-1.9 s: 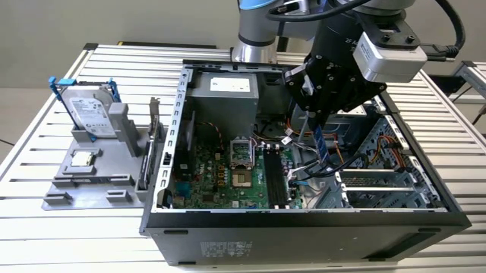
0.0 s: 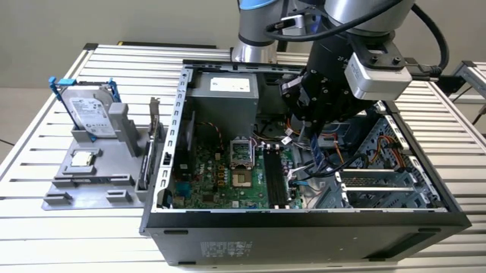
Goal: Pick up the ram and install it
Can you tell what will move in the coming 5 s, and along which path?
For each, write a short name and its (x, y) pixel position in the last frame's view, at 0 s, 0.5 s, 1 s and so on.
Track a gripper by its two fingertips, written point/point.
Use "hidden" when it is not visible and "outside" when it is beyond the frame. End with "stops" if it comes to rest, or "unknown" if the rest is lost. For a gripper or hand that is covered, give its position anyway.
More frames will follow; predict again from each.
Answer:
blue RAM stick: (312, 140) (311, 142) (310, 144) (310, 144) (309, 145) (308, 146) (308, 146) stops
gripper: (311, 135)/(311, 135) (310, 137)/(310, 137) (309, 139)/(309, 139) (308, 139)/(308, 139) (308, 140)/(308, 140) (308, 140)/(308, 140) (308, 140)/(308, 140) (307, 141)/(307, 141) (307, 142)/(307, 142) stops

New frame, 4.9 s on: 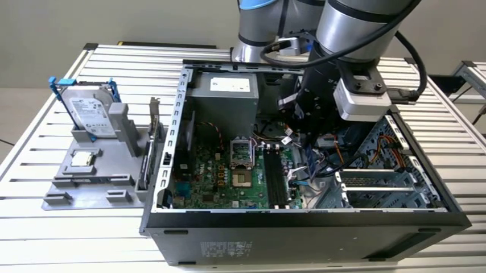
gripper: (306, 145)/(306, 145) (306, 146)/(306, 146) (306, 147)/(306, 147) (306, 149)/(306, 149) (305, 150)/(305, 150) (305, 151)/(305, 151) (304, 152)/(304, 152) stops

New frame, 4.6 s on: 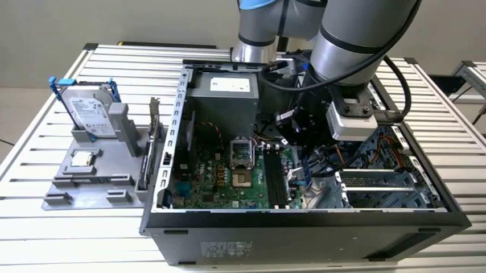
blue RAM stick: (304, 159) (304, 159) (303, 159) (303, 161) (302, 162) (301, 162) (300, 163) (298, 163) (297, 164) stops
gripper: (303, 156)/(303, 156) (303, 156)/(303, 156) (303, 157)/(303, 157) (302, 158)/(302, 158) (301, 159)/(301, 159) (301, 160)/(301, 160) (299, 161)/(299, 161) (298, 162)/(298, 162) (296, 163)/(296, 163) stops

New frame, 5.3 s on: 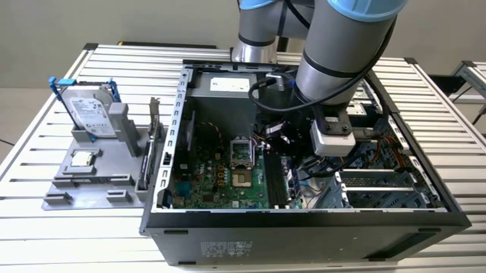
blue RAM stick: (293, 166) (291, 167) (290, 168) (289, 168) (288, 168) (287, 169) (287, 169) stops
gripper: (293, 165)/(293, 165) (292, 165)/(292, 165) (290, 166)/(290, 166) (289, 167)/(289, 167) (288, 167)/(288, 167) (287, 167)/(287, 167) (286, 167)/(286, 167) stops

